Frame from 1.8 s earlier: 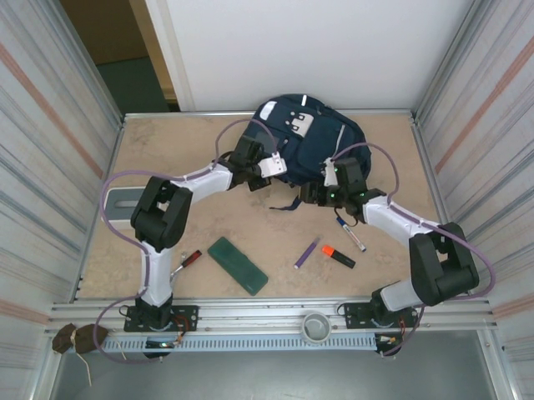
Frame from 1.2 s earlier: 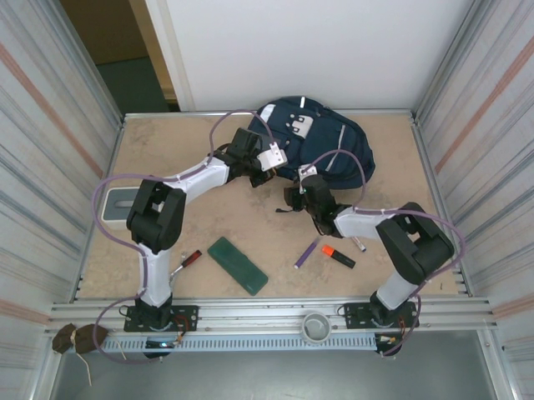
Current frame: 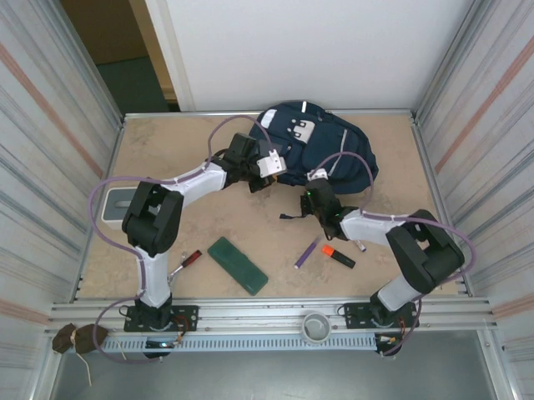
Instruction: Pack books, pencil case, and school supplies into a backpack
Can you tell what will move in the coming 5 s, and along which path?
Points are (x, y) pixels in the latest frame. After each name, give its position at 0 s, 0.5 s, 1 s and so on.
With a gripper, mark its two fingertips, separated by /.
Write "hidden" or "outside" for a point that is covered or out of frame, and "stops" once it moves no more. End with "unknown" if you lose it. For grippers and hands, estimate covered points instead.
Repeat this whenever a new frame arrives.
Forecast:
navy blue backpack: (314, 148) (310, 148) (305, 150) (302, 152) (296, 153) (292, 154) (289, 155) (286, 156) (284, 157) (283, 158) (283, 161)
left gripper: (277, 176)/(275, 181) (271, 173)/(269, 178) (295, 193)/(293, 199) (301, 194)/(299, 199) (289, 191)/(287, 196) (283, 189)/(280, 194) (283, 189)/(280, 194) (285, 191)/(281, 196) (293, 196)/(289, 201) (295, 190)/(291, 195) (285, 194)/(282, 199)
right gripper: (302, 210)/(301, 197) (323, 211)/(325, 194) (316, 210)/(319, 194) (320, 209)/(322, 194) (325, 207)/(328, 194) (326, 205)/(329, 193) (327, 204)/(329, 192) (324, 203)/(326, 190) (311, 202)/(313, 188) (312, 202)/(313, 187) (319, 200)/(320, 185)

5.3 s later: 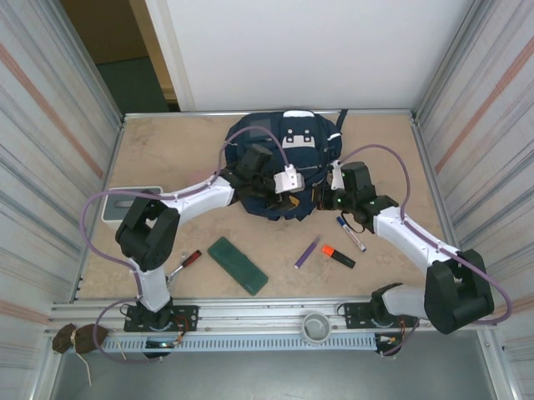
navy blue backpack: (284, 163) (282, 165) (286, 167) (286, 168) (293, 167) (305, 164) (305, 159) stops
left gripper: (299, 201)/(295, 206) (302, 190)/(298, 195) (293, 188)/(289, 193) (292, 191)/(289, 196) (293, 194)/(289, 199) (288, 192)/(285, 197) (274, 176)/(270, 184) (270, 175)/(267, 183) (268, 176)/(265, 183) (262, 170)/(260, 178) (286, 183)/(281, 194)
right gripper: (313, 201)/(315, 187) (314, 200)/(316, 186) (333, 185)/(337, 171) (345, 178)/(338, 161) (351, 177)/(342, 163) (349, 182)/(347, 174) (336, 189)/(338, 180) (337, 189)/(341, 180) (340, 188)/(344, 179) (336, 191)/(341, 179) (331, 192)/(335, 181)

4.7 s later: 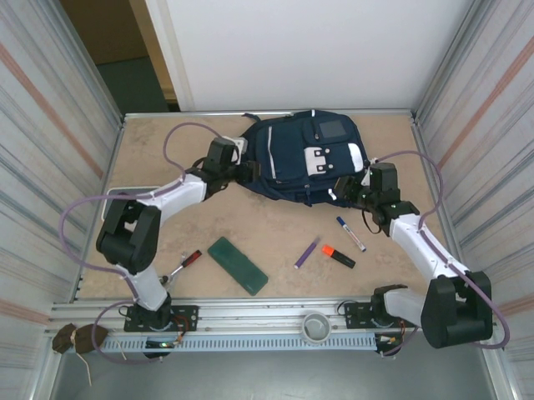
left gripper: (260, 168)/(259, 177) (299, 191)/(293, 203) (314, 195)/(306, 207) (319, 198)/(309, 210) (316, 198)/(307, 211) (309, 196)/(301, 208) (298, 194)/(293, 201) (295, 194)/(292, 199) (299, 196)/(296, 201) (299, 197)/(296, 202) (293, 197)/(290, 202)
right gripper: (335, 192)/(340, 179) (330, 192)/(332, 182) (331, 198)/(333, 189) (332, 199)/(335, 191) (332, 199)/(335, 191) (332, 199)/(335, 191) (338, 197)/(341, 188) (334, 193)/(339, 184) (321, 188)/(327, 179) (321, 187)/(326, 178) (329, 186)/(334, 177)

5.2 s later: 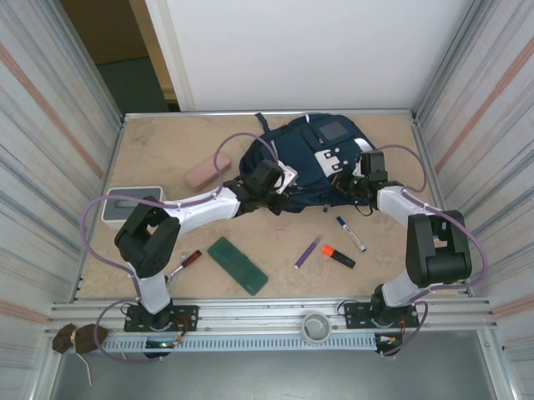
navy blue backpack: (307, 163) (304, 162) (301, 161) (301, 162) (304, 162) (313, 162) (315, 164) (317, 166) (318, 167) stops
left gripper: (290, 197)/(287, 202) (292, 192)/(289, 198) (302, 190)/(299, 196) (305, 193)/(301, 198) (303, 192)/(299, 198) (291, 191)/(288, 197) (289, 189)/(286, 195) (287, 187)/(284, 193) (285, 184)/(283, 190) (272, 175)/(270, 181) (271, 173)/(269, 178)
right gripper: (332, 184)/(337, 176) (330, 173)/(335, 164) (326, 169)/(331, 160) (318, 184)/(324, 173) (319, 182)/(325, 173) (329, 184)/(333, 176) (316, 191)/(316, 182) (303, 198)/(300, 188) (300, 200)/(295, 190) (310, 196)/(306, 187) (321, 191)/(318, 181)

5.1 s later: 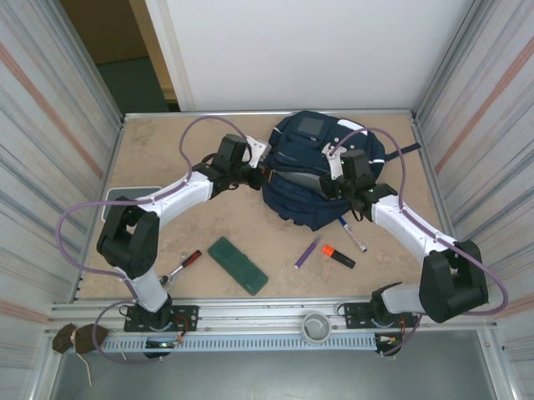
navy blue backpack: (321, 169) (321, 170) (317, 171) (309, 173) (309, 174) stops
flat dark green case: (238, 266) (238, 266) (238, 266) (238, 266) (238, 266) (238, 266) (238, 266) (238, 266) (246, 261) (260, 255) (256, 256)
left gripper: (272, 173)/(270, 178) (274, 173)/(271, 179) (268, 173)/(265, 179) (260, 169)/(258, 175) (259, 159)/(258, 165) (260, 146)/(259, 154) (234, 183)/(233, 197) (241, 244)/(239, 261) (258, 250)/(254, 268) (279, 248)/(273, 267) (278, 257)/(271, 275)
right gripper: (323, 190)/(320, 180) (292, 193)/(287, 182) (288, 187)/(282, 178) (285, 182)/(280, 175) (290, 178)/(286, 172) (291, 164)/(287, 157) (292, 158)/(289, 152) (289, 159)/(286, 152) (287, 162)/(284, 155) stops

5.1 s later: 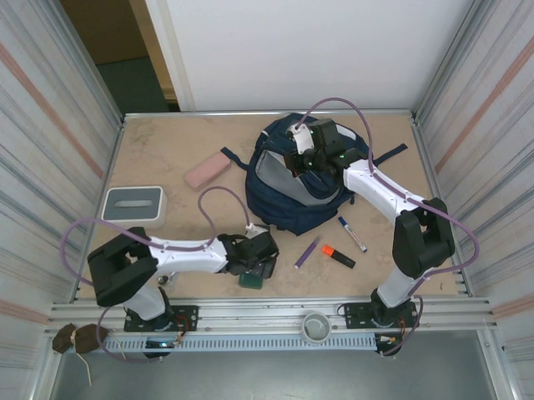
flat dark green case: (255, 256) (248, 230) (246, 207) (266, 191) (282, 180) (283, 182) (291, 179) (307, 173) stops
left gripper: (276, 259)/(270, 277) (262, 239)/(255, 256) (255, 219)/(248, 235) (277, 200)/(269, 214) (291, 188)/(284, 201) (283, 201)/(273, 215) (288, 192)/(279, 205) (297, 185)/(289, 200) (270, 184)/(264, 200) (215, 162)/(215, 177) (221, 161)/(221, 176)
right gripper: (287, 164)/(284, 157) (289, 160)/(286, 153) (291, 154)/(288, 147) (290, 142)/(289, 134) (289, 133)/(289, 125) (288, 138)/(289, 130) (287, 138)/(288, 130) (287, 138)/(288, 131) (289, 142)/(290, 134) stops

